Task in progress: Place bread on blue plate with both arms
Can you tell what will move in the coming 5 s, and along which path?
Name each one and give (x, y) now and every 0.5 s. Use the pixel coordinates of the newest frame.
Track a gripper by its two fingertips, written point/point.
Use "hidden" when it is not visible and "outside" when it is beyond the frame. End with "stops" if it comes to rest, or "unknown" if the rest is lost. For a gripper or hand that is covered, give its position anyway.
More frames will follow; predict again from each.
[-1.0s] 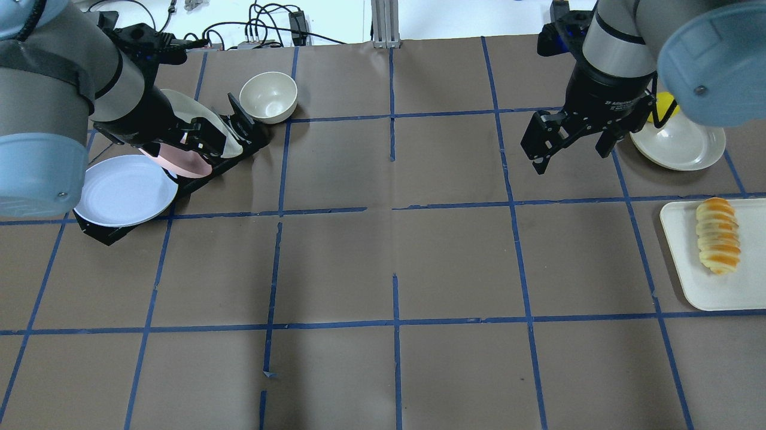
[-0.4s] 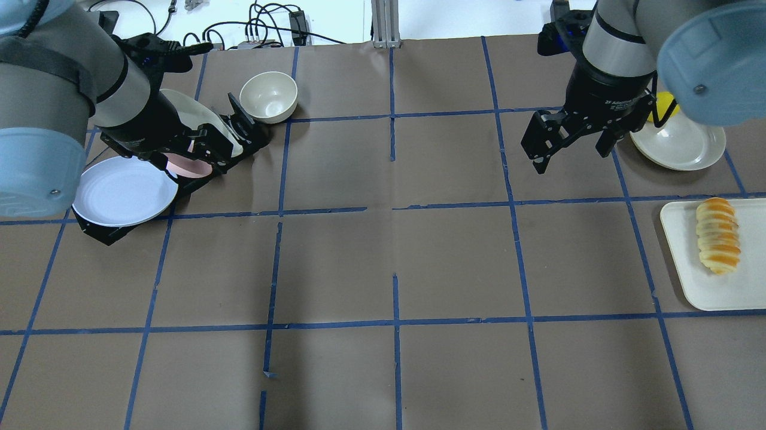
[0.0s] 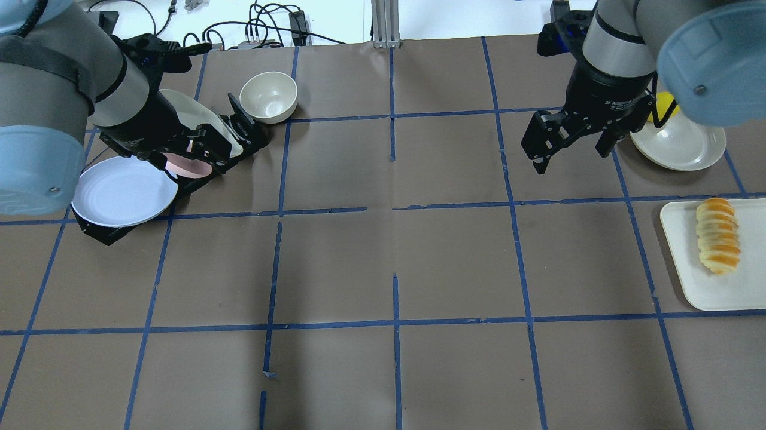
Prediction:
blue plate: (123, 190) (123, 190) (123, 190) (123, 190) (123, 190) (123, 190) (123, 192) (115, 194) (94, 197) (58, 201) (71, 228)
golden ridged bread: (718, 235) (718, 235) (718, 235) (718, 235) (718, 235) (718, 235) (719, 234) (729, 213) (740, 176) (707, 154) (636, 158)
robot's left gripper: (153, 162)/(206, 166) (64, 164)/(113, 177) (6, 165)/(43, 185) (32, 135)/(60, 151) (87, 151)/(111, 159) (103, 162)/(126, 167) (111, 169)/(124, 172) (101, 170)/(104, 170) (71, 173)/(72, 173) (24, 171)/(26, 172) (24, 195)/(26, 195)
robot's right gripper: (537, 172)/(595, 158) (573, 177)/(625, 164) (679, 206)/(729, 198) (708, 229)/(754, 227) (702, 235)/(746, 234) (700, 238)/(737, 237) (713, 238)/(721, 237) (728, 223)/(735, 223) (732, 180)/(740, 179) (701, 158)/(708, 156) (632, 161)/(639, 159)

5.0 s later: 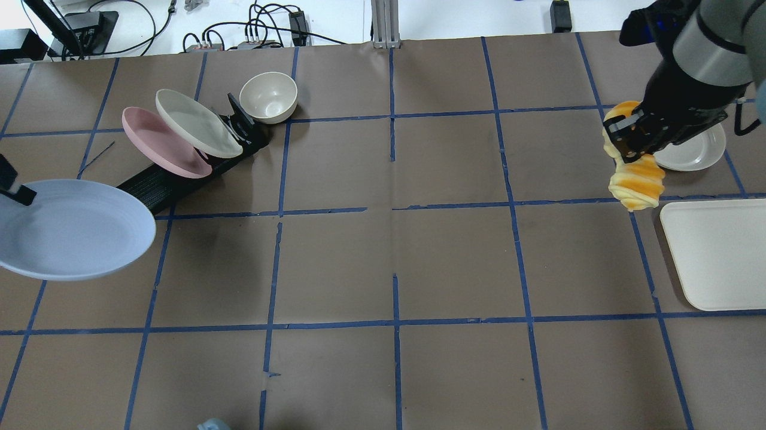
blue plate: (72, 229) (210, 209) (334, 194) (399, 200) (401, 240) (401, 248) stops
golden ridged bread: (633, 158) (596, 182) (570, 193) (553, 191) (497, 187) (431, 200) (404, 227) (397, 251) (390, 252) (383, 247) (383, 247)
robot's left gripper: (29, 196)/(32, 196) (169, 190)/(172, 190) (284, 179)/(287, 178) (357, 198)/(362, 196) (300, 179)/(345, 174) (195, 166)/(240, 165) (141, 162)/(190, 157) (117, 137)/(170, 131) (133, 139)/(185, 133) (148, 134)/(198, 129) (140, 134)/(194, 127)
robot's right gripper: (629, 161)/(636, 160) (585, 181)/(593, 181) (566, 186)/(574, 186) (536, 183)/(543, 183) (494, 175)/(501, 175) (428, 187)/(434, 187) (397, 221)/(402, 221) (397, 240)/(403, 239) (379, 242)/(416, 238) (393, 215)/(438, 207) (470, 163)/(519, 153)

